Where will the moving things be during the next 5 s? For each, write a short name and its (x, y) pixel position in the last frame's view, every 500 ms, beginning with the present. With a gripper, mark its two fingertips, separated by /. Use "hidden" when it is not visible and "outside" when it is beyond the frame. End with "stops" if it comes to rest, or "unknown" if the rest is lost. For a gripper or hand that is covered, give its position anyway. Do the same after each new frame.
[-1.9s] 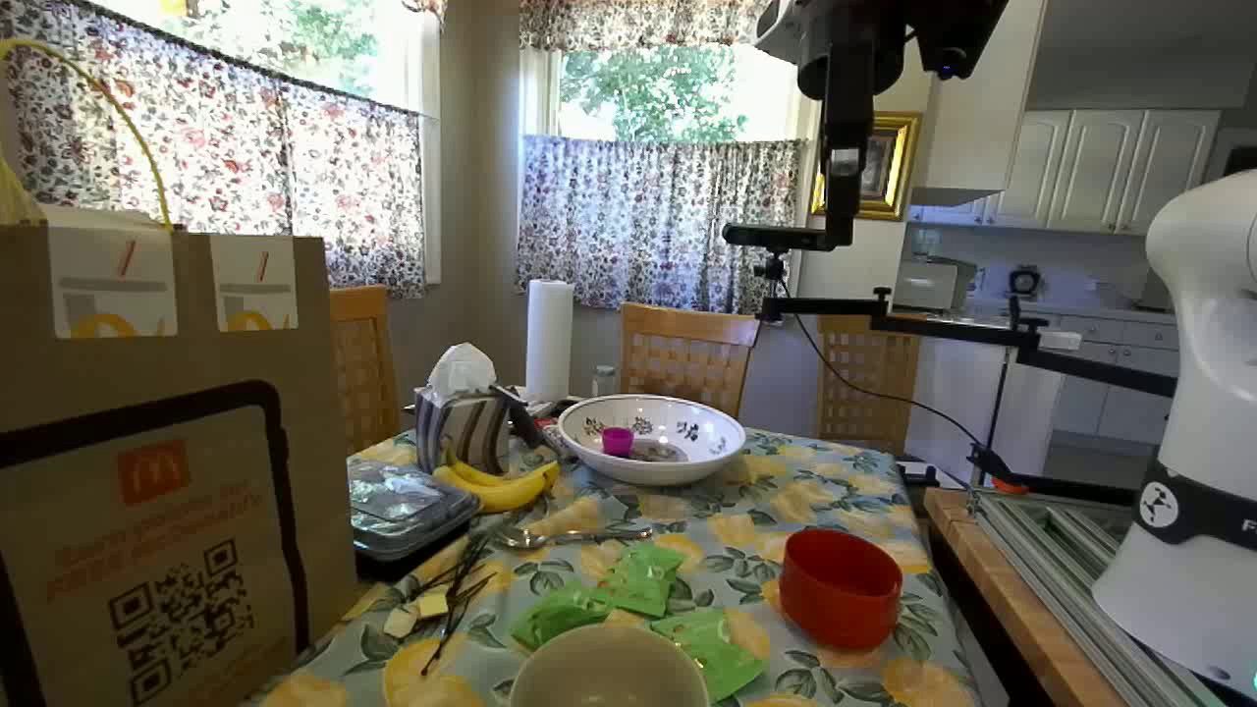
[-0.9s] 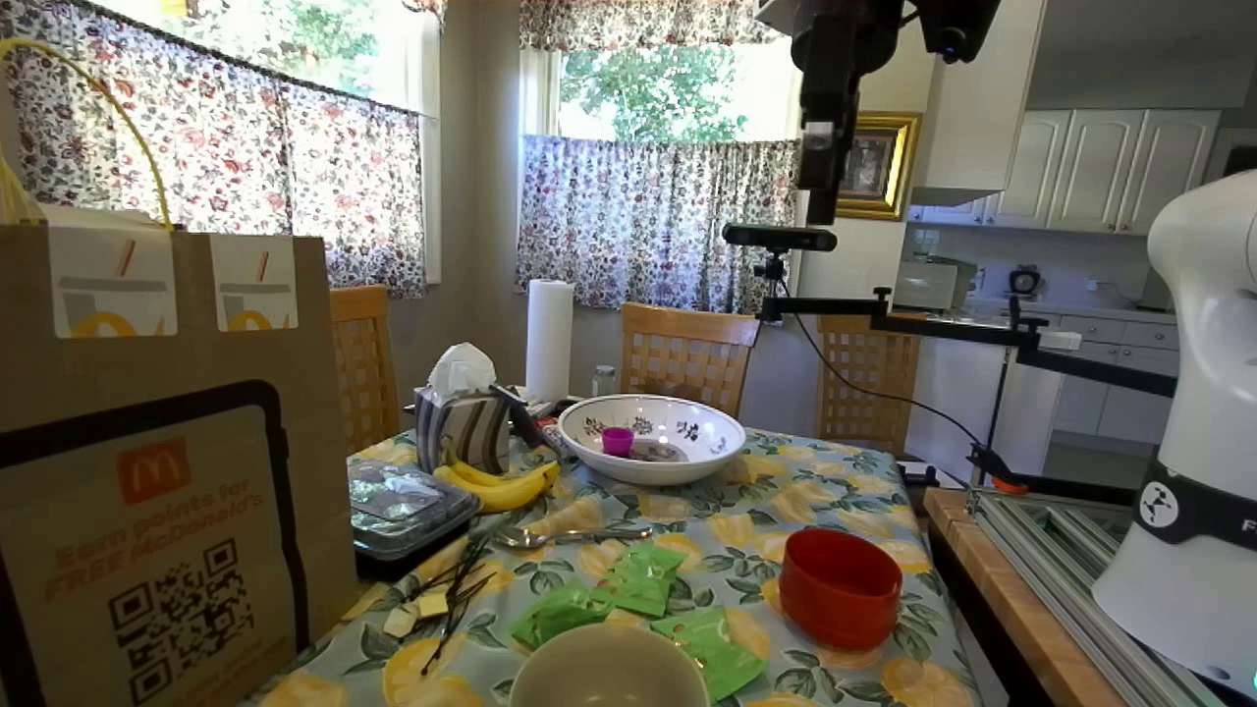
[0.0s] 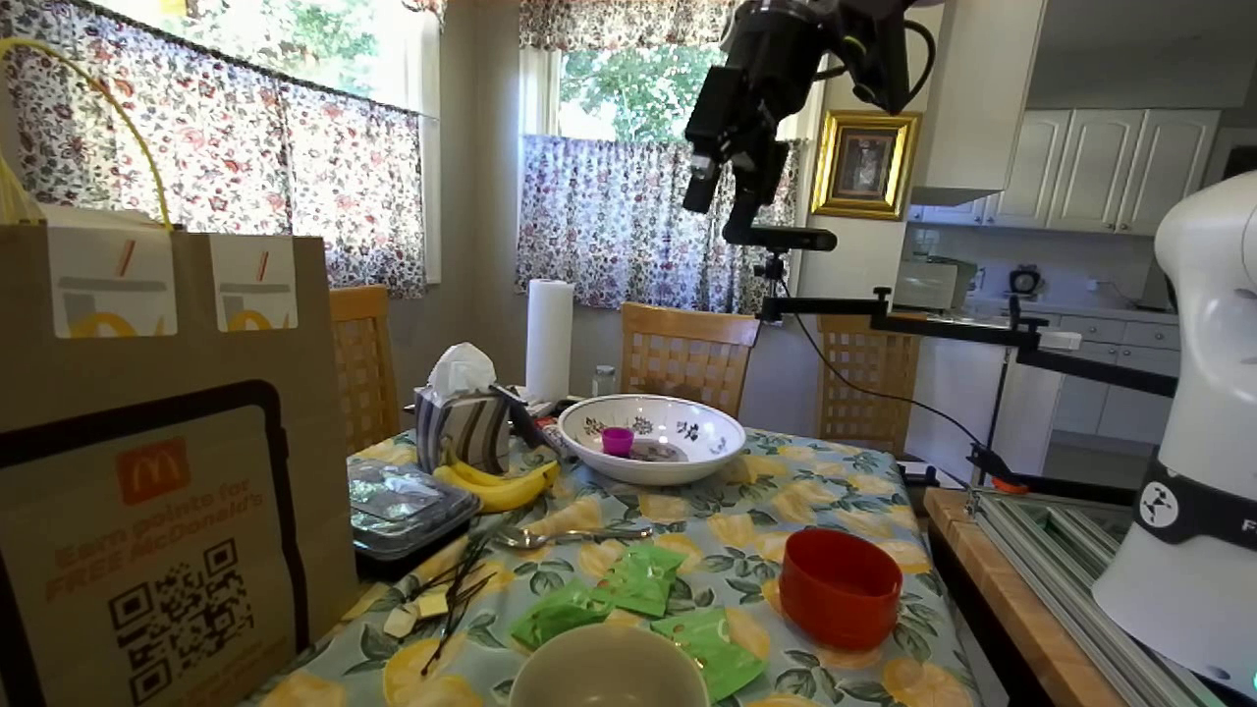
green packet: (560, 617) (560, 617) (560, 617) (560, 617) (560, 617) (560, 617) (560, 617) (560, 626) (579, 613) (620, 574) (680, 551)
gripper: (731, 238)/(695, 212) (712, 357)/(669, 351) (665, 433)/(624, 446) (647, 447)/(608, 465) (623, 461)/(581, 483) (598, 524)/(558, 561) (575, 561)/(532, 604) (574, 594)/(537, 631) (574, 599)/(565, 608) (606, 558)/(606, 559) (667, 538)/(667, 538)

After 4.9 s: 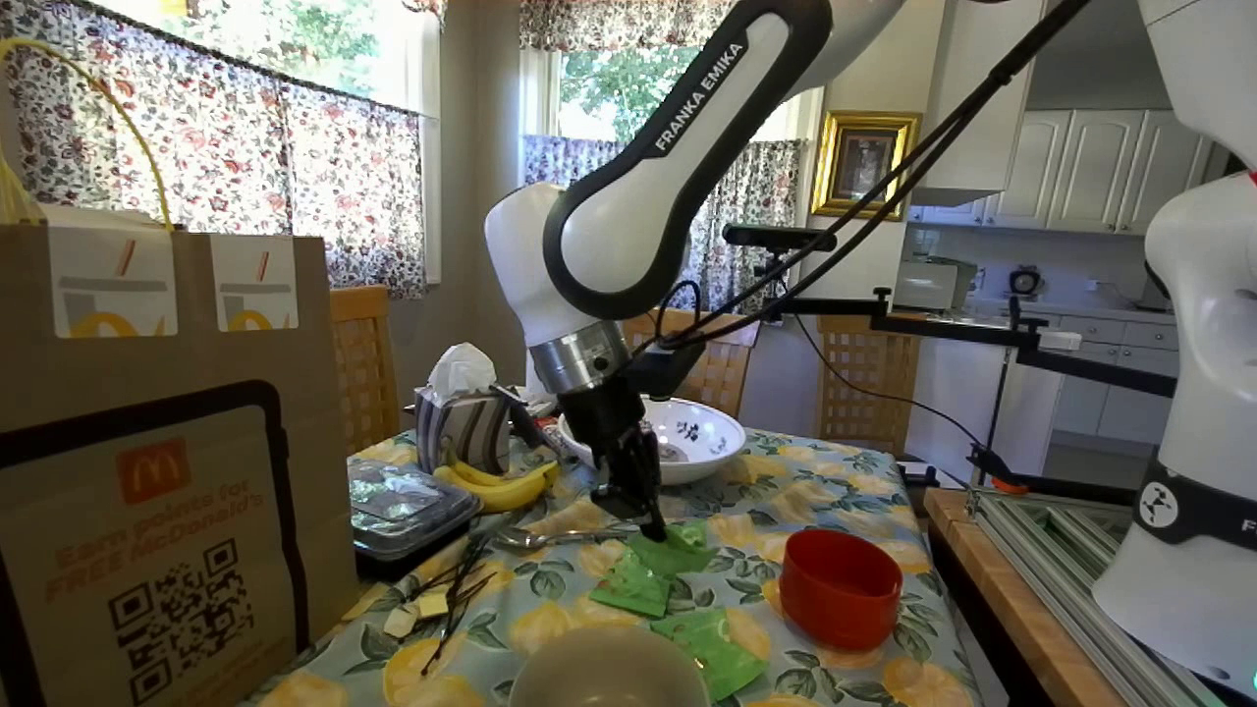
green packet: (670, 550) (747, 555) (782, 546) (798, 534) (811, 532) (826, 536) (833, 543) (830, 556) (827, 569) stops
gripper: (657, 536)/(656, 536) (724, 548)/(724, 549) (755, 542)/(756, 543) (772, 529)/(773, 530) (784, 529)/(785, 530) (800, 531)/(800, 531) (804, 521)/(815, 544) (731, 484)/(739, 542) (688, 461)/(681, 516) (657, 462)/(647, 518) (647, 513)/(634, 569)

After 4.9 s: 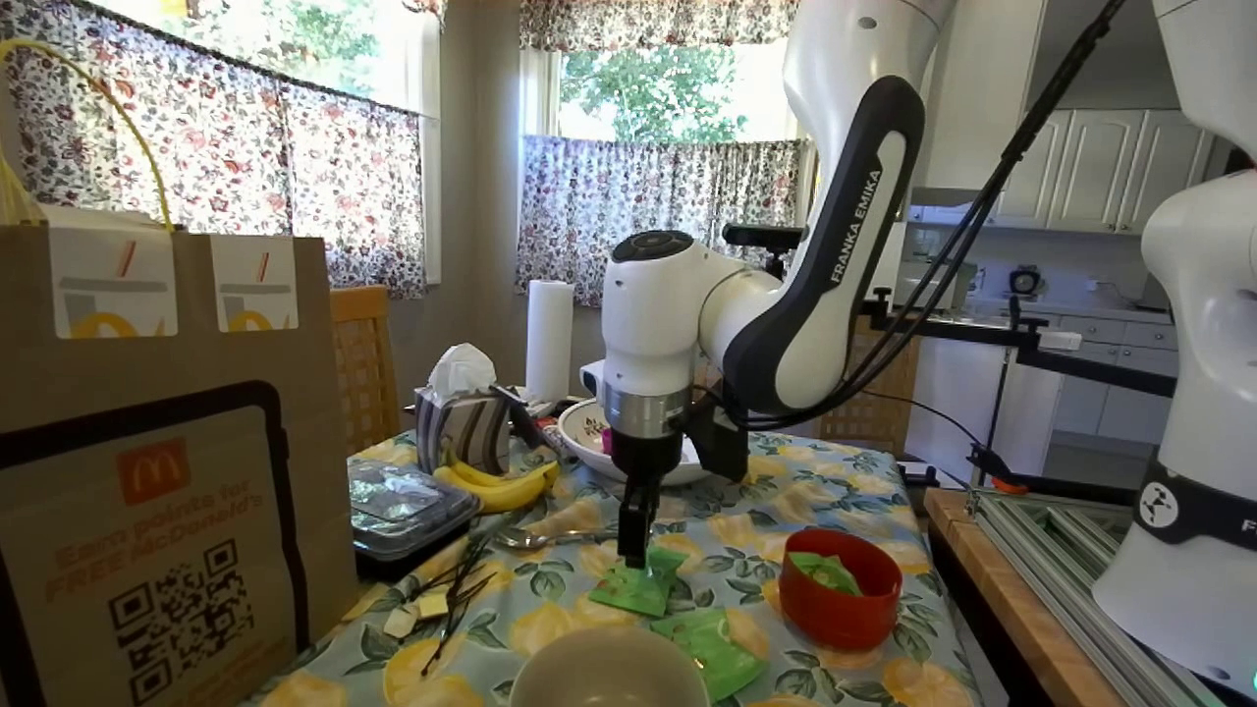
green packet: (638, 577) (638, 579) (639, 581) (645, 577) (663, 548) (711, 528) (774, 540) (819, 543) (836, 546) (835, 564) (836, 564)
gripper: (647, 507)/(635, 563) (638, 537)/(628, 582) (629, 561)/(627, 574) (634, 574)/(634, 574) (639, 527)/(639, 528) (683, 510)/(684, 510) (746, 532)/(747, 532) (795, 522)/(795, 523) (810, 527)/(811, 527) (812, 532)/(820, 536) (776, 525)/(821, 559)

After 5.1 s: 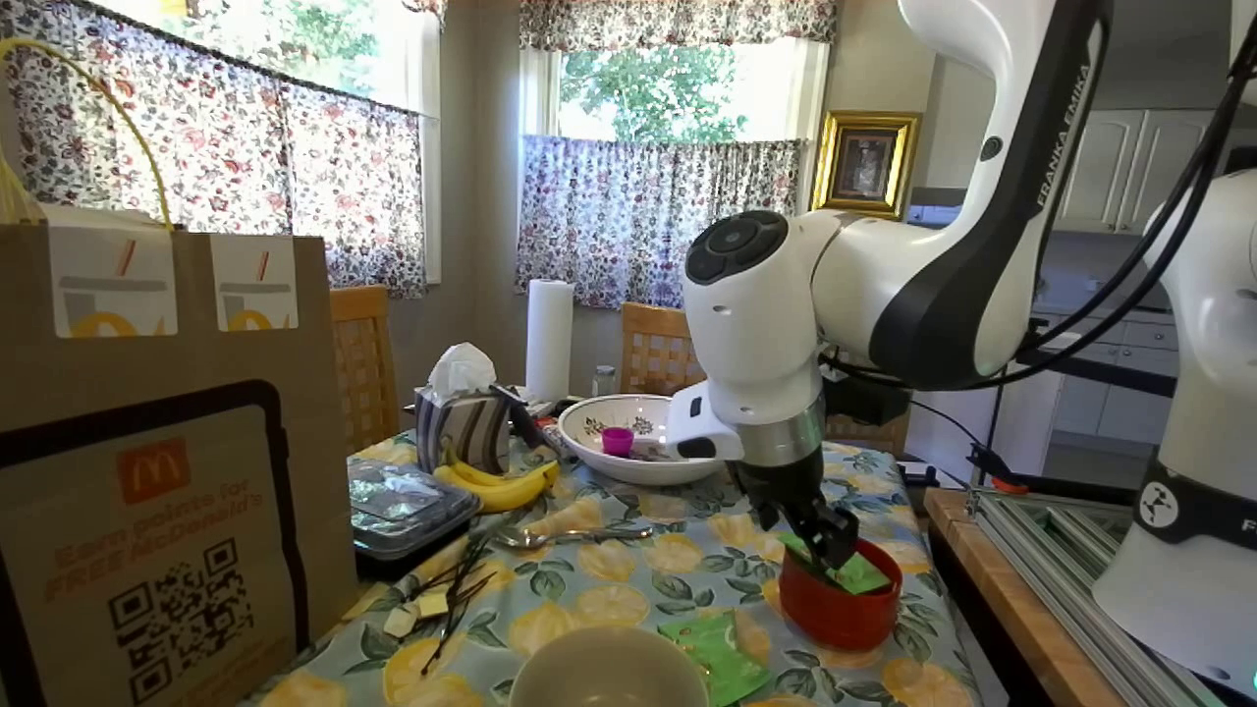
gripper: (768, 525)/(817, 564) (745, 517)/(803, 571) (767, 515)/(808, 575) (771, 542)/(795, 613) (778, 547)/(799, 621) (791, 571)/(804, 649) (815, 581)/(825, 662) (822, 581)/(830, 662) (826, 577)/(832, 657) (816, 563)/(817, 638) (827, 560)/(831, 634)

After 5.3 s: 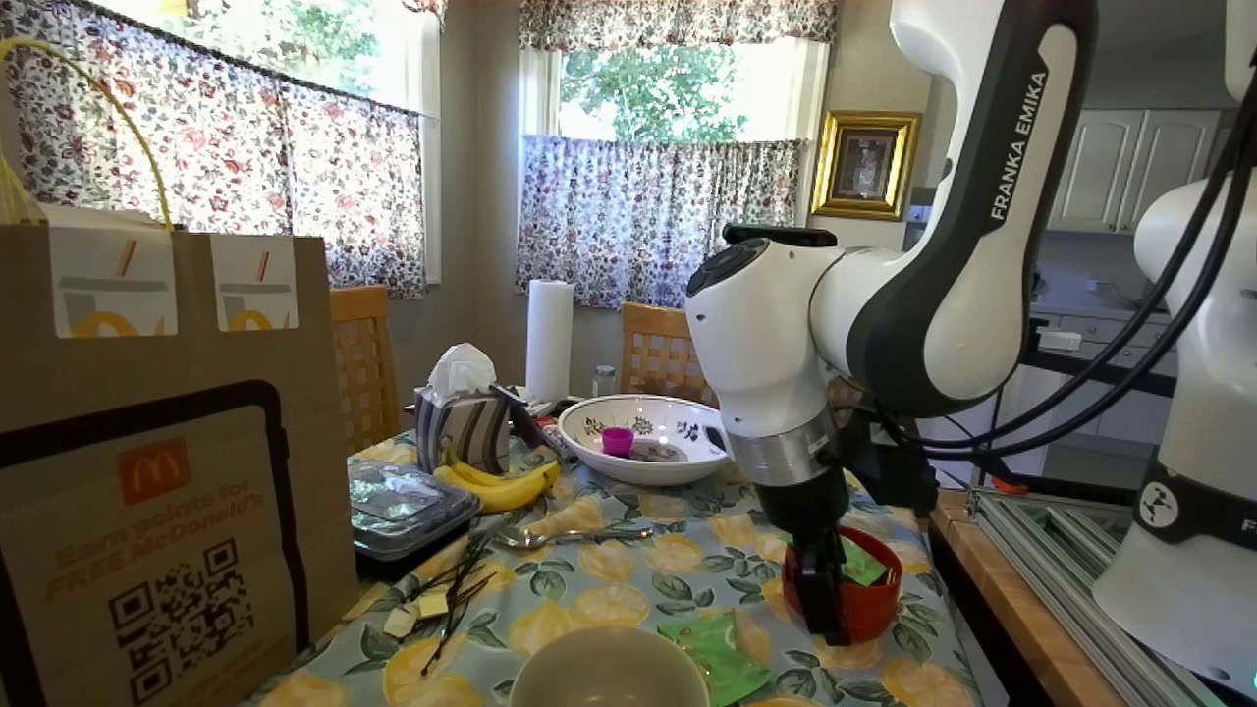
green packet: (841, 556) (842, 557) (850, 566) (831, 561) (805, 556) (776, 538) (746, 519) (715, 503) (682, 497) (684, 496) (657, 477)
red plastic bowl: (843, 581) (843, 581) (845, 581) (833, 575) (817, 568) (785, 551) (752, 534) (718, 519) (680, 513) (682, 511) (655, 492)
gripper: (832, 562)/(837, 637) (834, 562)/(838, 636) (833, 587)/(833, 623) (829, 602)/(829, 604) (815, 595)/(815, 597) (795, 557)/(796, 559) (771, 543)/(772, 545) (766, 545)/(769, 548) (737, 531)/(739, 533) (739, 527)/(742, 529) (719, 481)/(722, 483)

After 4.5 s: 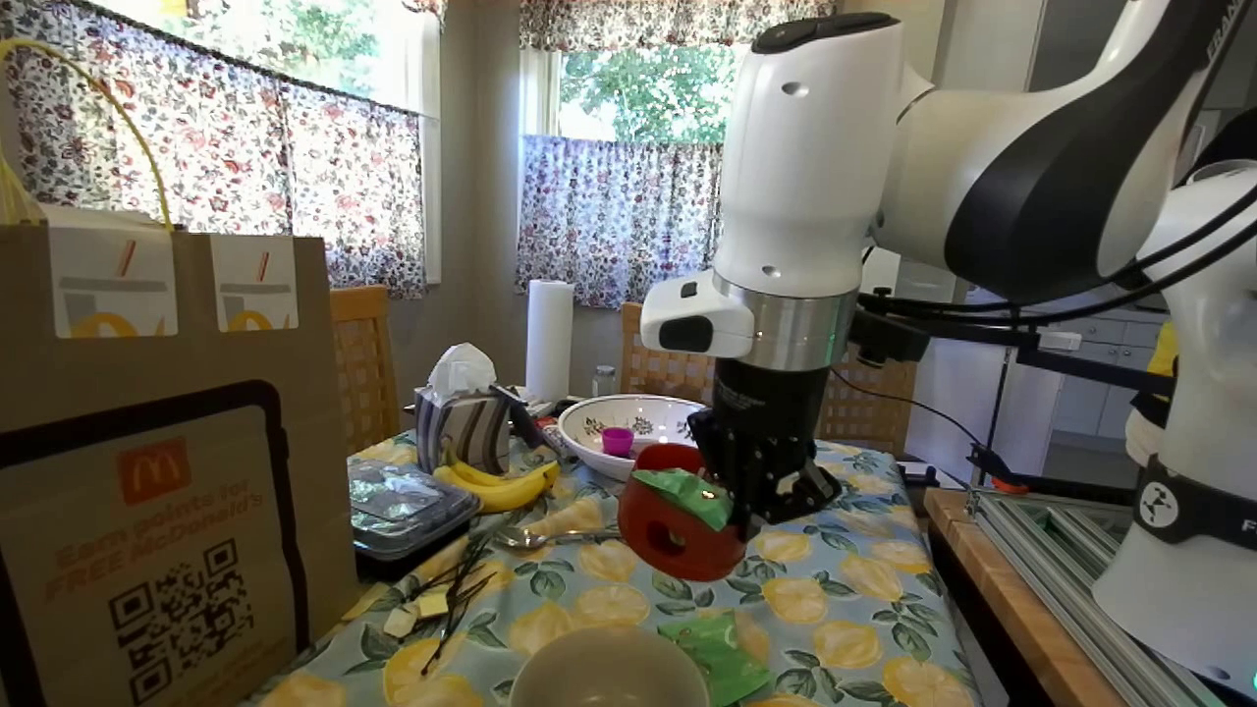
green packet: (685, 497) (658, 478) (641, 475) (644, 499) (648, 517) hidden hidden hidden hidden hidden hidden
red plastic bowl: (683, 513) (656, 493) (638, 485) (636, 501) (638, 513) (638, 511) hidden hidden hidden hidden hidden
gripper: (739, 529)/(741, 531) (721, 483)/(724, 484) (697, 484)/(700, 485) (698, 484)/(701, 484) (701, 489)/(705, 489) (696, 480)/(700, 480) (691, 483)/(694, 483) (699, 485)/(702, 484) (704, 484)/(708, 483) (712, 475)/(715, 474) (722, 464)/(725, 463)

